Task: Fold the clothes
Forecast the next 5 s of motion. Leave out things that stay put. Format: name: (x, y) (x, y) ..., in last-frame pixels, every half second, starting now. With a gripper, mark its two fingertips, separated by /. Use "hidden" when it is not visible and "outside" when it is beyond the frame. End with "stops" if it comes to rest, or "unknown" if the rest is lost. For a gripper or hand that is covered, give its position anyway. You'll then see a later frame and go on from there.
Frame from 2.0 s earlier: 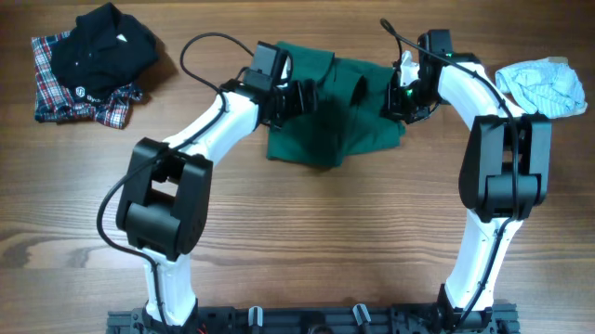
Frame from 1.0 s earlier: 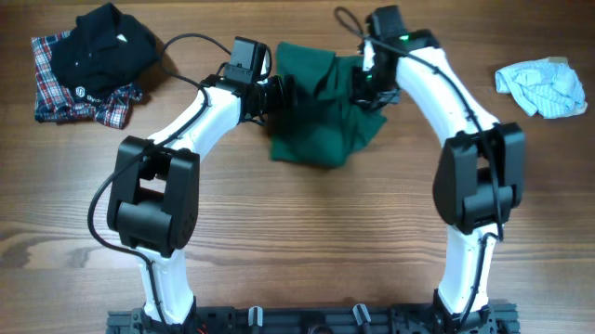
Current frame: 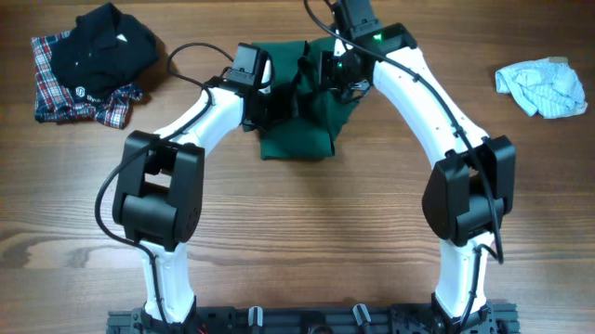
dark green garment: (301, 97) (293, 99) (284, 101) (276, 103) (276, 106) (276, 106) (277, 107) (277, 107) (277, 106) (276, 106) (283, 105)
robot's left gripper: (268, 119)/(303, 110) (266, 119)/(301, 110) (250, 104)/(287, 93) (201, 102)/(236, 84) (204, 104)/(239, 87) (224, 105)/(260, 92) (226, 97)/(262, 85) (278, 64)/(281, 63) (257, 81)/(292, 74) (233, 121)/(272, 112) (245, 118)/(275, 106)
robot's right gripper: (323, 82)/(325, 82) (303, 84)/(305, 84) (302, 84)/(304, 84) (260, 95)/(273, 94) (263, 103)/(288, 102) (268, 132)/(272, 132) (278, 104)/(310, 112) (367, 58)/(405, 77) (371, 63)/(411, 80) (384, 72)/(425, 87) (418, 70)/(458, 90)

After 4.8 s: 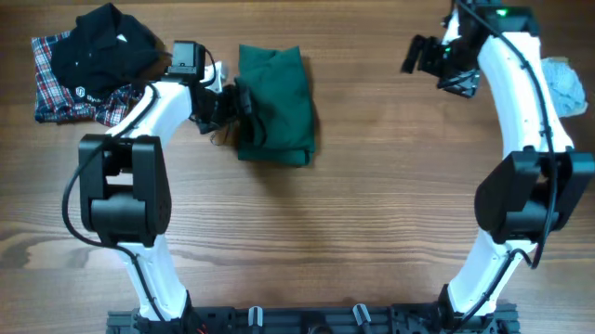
dark green garment: (276, 106) (293, 104) (291, 99) (232, 80) (233, 88) (242, 91) (250, 93) (258, 93) (258, 89) (224, 33) (187, 30)
robot's left gripper: (228, 123)/(261, 111) (270, 123)/(293, 117) (276, 116)/(276, 116) (213, 67)/(214, 67) (215, 88)/(216, 88) (245, 118)/(273, 96) (251, 135)/(276, 107) (251, 115)/(267, 96) (256, 106)/(256, 106) (224, 18)/(225, 18) (87, 6)/(88, 6)
robot's right gripper: (403, 70)/(443, 87) (417, 71)/(457, 91) (417, 72)/(457, 91) (417, 71)/(457, 90) (417, 72)/(457, 91) (417, 70)/(457, 89) (417, 69)/(458, 86) (417, 72)/(458, 89) stops

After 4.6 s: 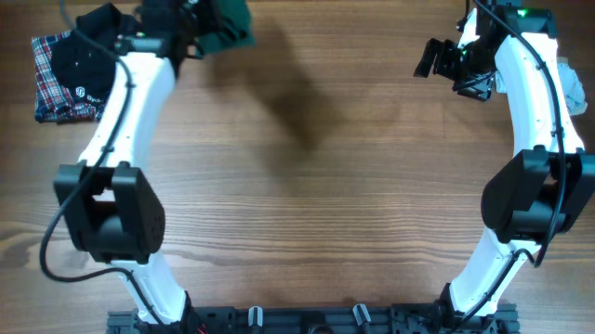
dark green garment: (216, 19) (180, 33) (144, 48) (130, 54) (81, 54) (56, 51) (62, 68) (68, 75) (76, 78) stops
robot's left gripper: (207, 4)/(208, 4) (76, 13)/(77, 12) (125, 61)/(126, 60) (133, 53)/(134, 53) (66, 37)/(67, 36) (39, 38)/(41, 35) (51, 57)/(53, 54) (77, 63)/(88, 32) (114, 32)/outside (136, 28)/(131, 2) (152, 79)/(179, 48)

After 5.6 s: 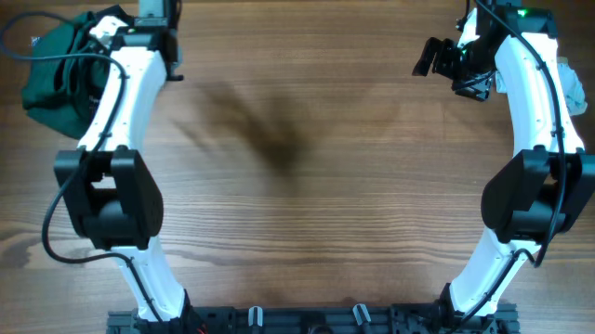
dark green garment: (69, 78) (69, 78) (69, 78) (73, 75) (89, 70) (88, 69) (91, 68) (89, 64) stops
robot's left gripper: (122, 89)/(148, 54) (107, 80)/(128, 43) (99, 83)/(117, 50) (113, 53)/(113, 52) (131, 25)/(133, 22) (145, 18)/outside outside (163, 52)/(192, 31) (133, 56)/(163, 36) (124, 44)/(153, 25) (118, 32)/(152, 10)

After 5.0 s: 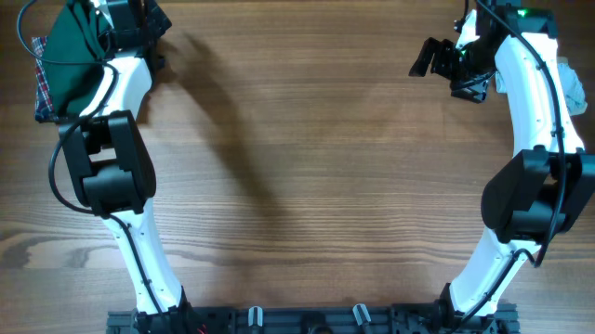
dark green garment: (87, 61) (87, 59) (88, 59) (92, 61) (97, 60) (97, 60) (97, 60) (97, 60) (97, 61) (99, 66) (101, 71)
robot's left gripper: (118, 32)/(152, 10) (120, 16)/outside outside (43, 10)/outside (71, 61)/(111, 44) (44, 42)/(99, 51) (68, 54)/(115, 72) (74, 57)/(113, 73) (76, 53)/(102, 63) (96, 55)/(102, 57) (104, 74)/(107, 76)

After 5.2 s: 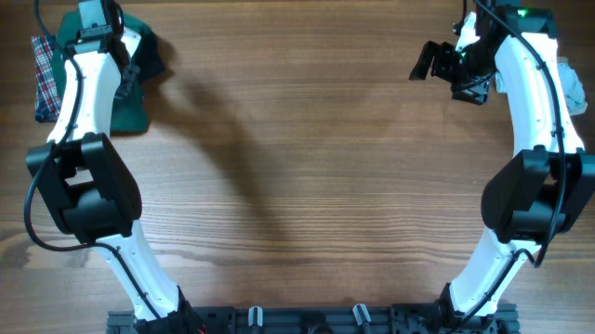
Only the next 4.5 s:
robot's left gripper: (103, 79)/(112, 84) (54, 39)/(106, 48) (91, 25)/(93, 25) (99, 25)/(99, 25) (67, 47)/(67, 47) (61, 38)/(61, 38) (81, 59)/(82, 59) (29, 9)/outside (58, 34)/(112, 23) (138, 98)/(194, 112)
robot's right gripper: (412, 77)/(452, 95) (412, 77)/(452, 96) (412, 77)/(452, 95) (412, 78)/(452, 96) (412, 79)/(452, 97) (412, 79)/(452, 97) (412, 80)/(452, 98) (412, 79)/(452, 97) (416, 78)/(456, 96) (399, 85)/(446, 96)

